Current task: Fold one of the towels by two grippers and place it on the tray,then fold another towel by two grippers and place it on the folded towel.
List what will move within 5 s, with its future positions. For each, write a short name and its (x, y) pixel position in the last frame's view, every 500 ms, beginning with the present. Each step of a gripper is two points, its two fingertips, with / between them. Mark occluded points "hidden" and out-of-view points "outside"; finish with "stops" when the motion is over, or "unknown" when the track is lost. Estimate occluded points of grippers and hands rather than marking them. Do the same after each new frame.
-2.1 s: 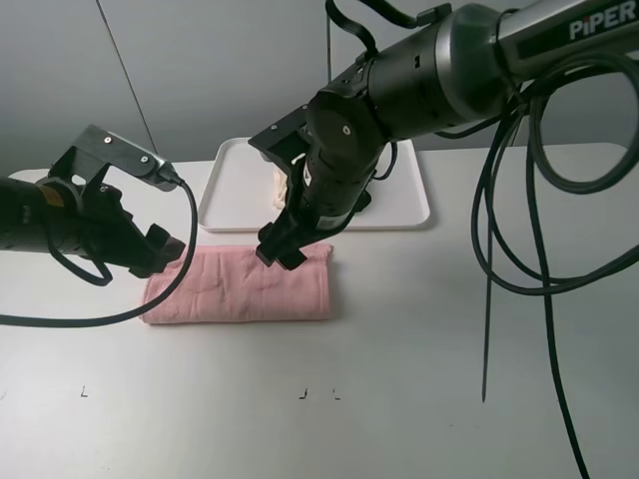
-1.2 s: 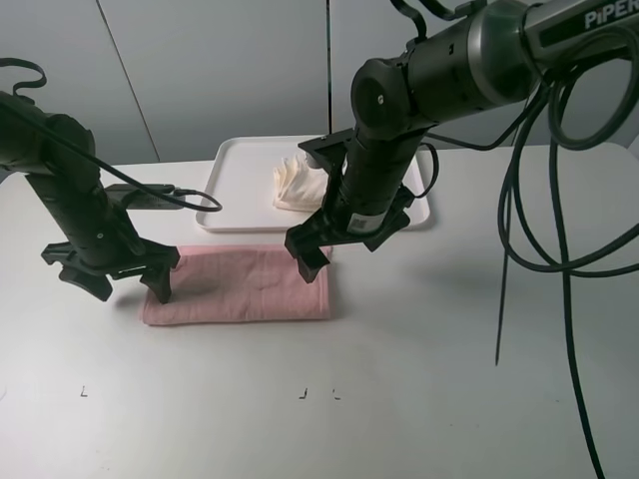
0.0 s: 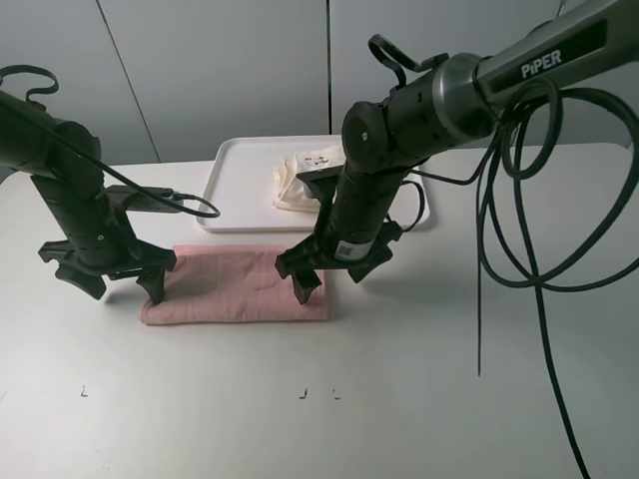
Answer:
pink towel: (236, 284) (236, 284) (236, 284) (236, 284) (225, 283) (204, 285) (196, 285) stops
left gripper: (101, 298)/(158, 304) (101, 298)/(158, 304) (101, 298)/(158, 304) (101, 298)/(158, 304) (101, 298)/(158, 304) (101, 298)/(158, 304) (101, 298)/(158, 304) (101, 298)/(158, 304) (102, 297)/(158, 303) (108, 283)/(164, 290) (124, 228)/(177, 231)
right gripper: (303, 303)/(356, 282) (303, 305)/(343, 290) (303, 302)/(327, 293) (305, 299)/(318, 293) (280, 281)/(289, 278) (233, 270)/(241, 268) (206, 258)/(214, 257) (186, 271)/(194, 271) (179, 277)/(187, 277) stops

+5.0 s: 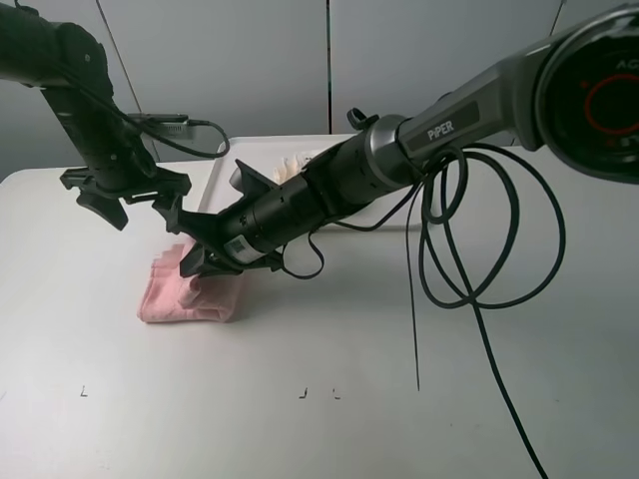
pink towel: (192, 284) (191, 281) (191, 277) (191, 274) (188, 275) (186, 275) (184, 278) (186, 253) (217, 194) (252, 158) (284, 137)
left gripper: (122, 230)/(175, 234) (141, 214)/(194, 211) (148, 204)/(201, 203) (149, 199)/(202, 198) (151, 199)/(203, 198) (152, 199)/(204, 198) (157, 199)/(208, 198) (157, 200)/(209, 198) (163, 198)/(214, 193) (160, 202)/(211, 198) (160, 203)/(211, 200)
right gripper: (182, 276)/(189, 276) (166, 273)/(188, 278) (168, 263)/(202, 273) (193, 253)/(233, 267) (196, 260)/(234, 273) (199, 267)/(235, 279) (211, 277)/(220, 279) (209, 246)/(216, 246) (231, 174)/(238, 174) (267, 142)/(275, 143) (302, 125)/(310, 125)

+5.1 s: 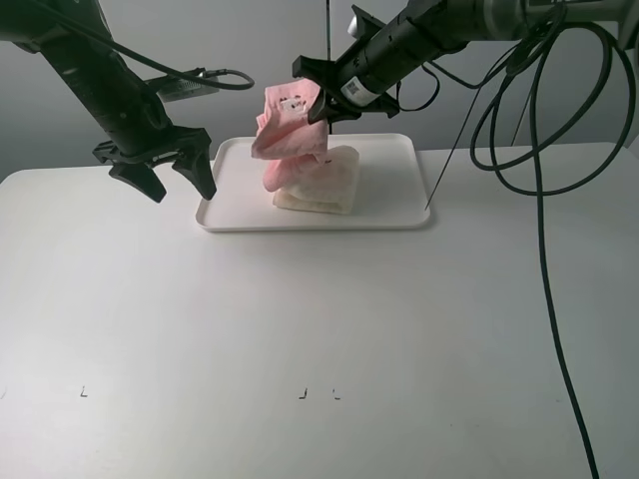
pink towel: (292, 134) (304, 168) stops
left gripper: (160, 203)/(211, 200) (161, 202)/(211, 200) (149, 195)/(198, 195) (63, 204)/(110, 206) outside outside outside outside outside outside outside
right gripper: (310, 122)/(318, 123) (293, 125)/(346, 141) (326, 119)/(386, 117) (421, 161)/(502, 153) outside outside outside outside outside outside outside

